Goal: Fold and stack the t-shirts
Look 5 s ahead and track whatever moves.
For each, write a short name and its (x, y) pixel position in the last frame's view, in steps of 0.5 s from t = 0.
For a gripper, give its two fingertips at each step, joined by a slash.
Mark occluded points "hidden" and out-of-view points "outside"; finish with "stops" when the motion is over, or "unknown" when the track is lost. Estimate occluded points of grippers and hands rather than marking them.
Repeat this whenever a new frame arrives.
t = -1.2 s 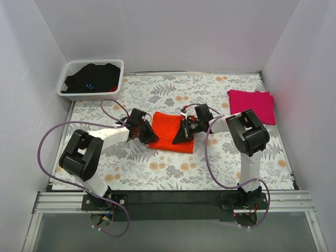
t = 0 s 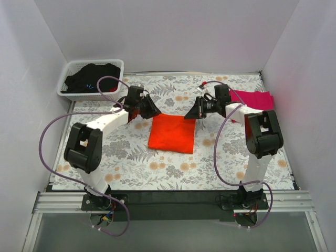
orange t-shirt: (172, 133) (173, 132) (173, 131) (172, 131) (172, 130) (172, 130) (172, 129) (183, 125) (201, 119) (220, 112) (232, 108)
robot's left gripper: (161, 113)/(162, 111) (161, 113)/(162, 112) (162, 115)/(171, 106) (186, 147)/(195, 148) (190, 151)/(195, 153) (191, 150)/(191, 150) (192, 144)/(192, 144) (195, 145)/(195, 145) (185, 134)/(196, 130) (138, 123)/(148, 111) (137, 125)/(147, 114)
robot's right gripper: (184, 118)/(184, 118) (188, 121)/(188, 121) (199, 108)/(205, 111) (215, 129)/(228, 133) (217, 139)/(230, 143) (208, 139)/(217, 146) (190, 132)/(197, 140) (183, 129)/(186, 132) (195, 122)/(195, 122) (227, 97)/(227, 97) (241, 96)/(242, 96)

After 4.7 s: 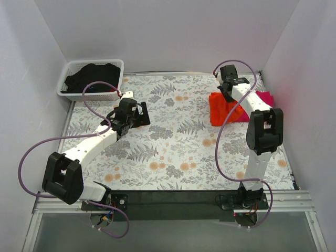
orange t-shirt: (227, 109) (235, 107) (243, 105) (249, 103) (249, 104) (250, 105) stops
robot's left gripper: (137, 125)/(147, 114) (137, 125)/(147, 114) (137, 125)/(148, 114) (137, 126)/(148, 115) (137, 128)/(148, 117) (137, 128)/(148, 117) (137, 128)/(148, 116) (132, 122)/(143, 109) (96, 108)/(99, 93) (81, 127)/(80, 114) (85, 129)/(84, 115)
robot's right gripper: (234, 99)/(234, 99) (245, 94)/(245, 94) (253, 91)/(253, 91) (260, 94)/(260, 94) (261, 101)/(266, 101) (261, 95)/(272, 96) (234, 116)/(239, 118) (231, 107)/(238, 110) (254, 88)/(276, 92) (276, 124)/(302, 130) (258, 117)/(283, 119)

